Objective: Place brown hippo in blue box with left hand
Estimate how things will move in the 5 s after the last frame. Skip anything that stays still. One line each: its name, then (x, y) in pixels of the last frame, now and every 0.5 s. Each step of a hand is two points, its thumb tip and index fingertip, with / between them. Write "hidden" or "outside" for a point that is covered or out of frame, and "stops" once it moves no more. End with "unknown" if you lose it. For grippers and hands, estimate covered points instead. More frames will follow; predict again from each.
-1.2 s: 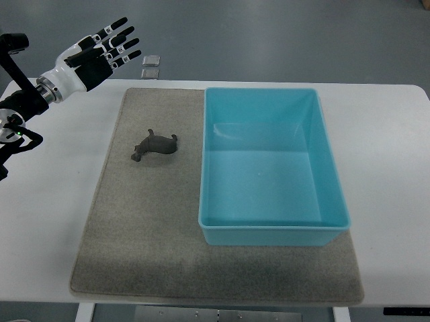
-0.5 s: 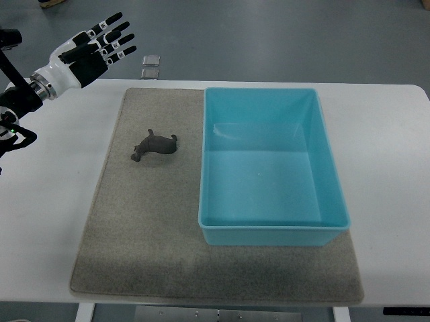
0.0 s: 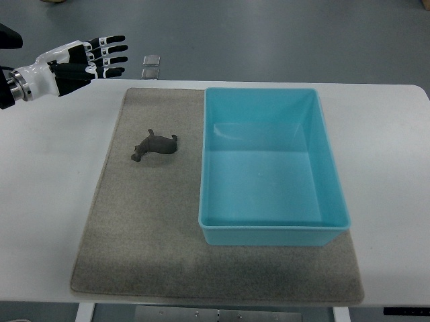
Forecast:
brown toy hippo: (156, 145) (156, 145) (156, 145) (156, 145) (156, 145) (156, 145) (156, 145) (155, 143) (146, 129) (135, 94) (188, 92)
black and white robot hand: (121, 73)/(124, 38) (121, 131)/(132, 79) (134, 153)/(154, 102) (143, 161)/(165, 115) (149, 160)/(171, 122) (154, 158)/(175, 128) (156, 156)/(173, 133) (156, 152)/(169, 136) (149, 139)/(161, 122) (137, 105)/(150, 87) (188, 104)/(206, 86)

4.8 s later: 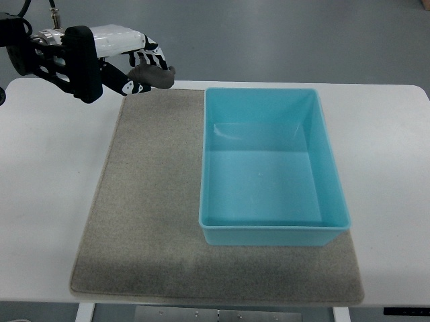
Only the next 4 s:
brown toy hippo: (148, 76) (241, 113) (262, 144) (261, 170) stops
black and white robot hand: (150, 89)/(166, 69) (239, 125)/(259, 109) (260, 154)/(279, 140) (254, 166)/(291, 142) (240, 121)/(264, 71) (192, 74)/(201, 28) (141, 47)/(149, 22) (105, 44)/(116, 27) (101, 44)/(111, 28)

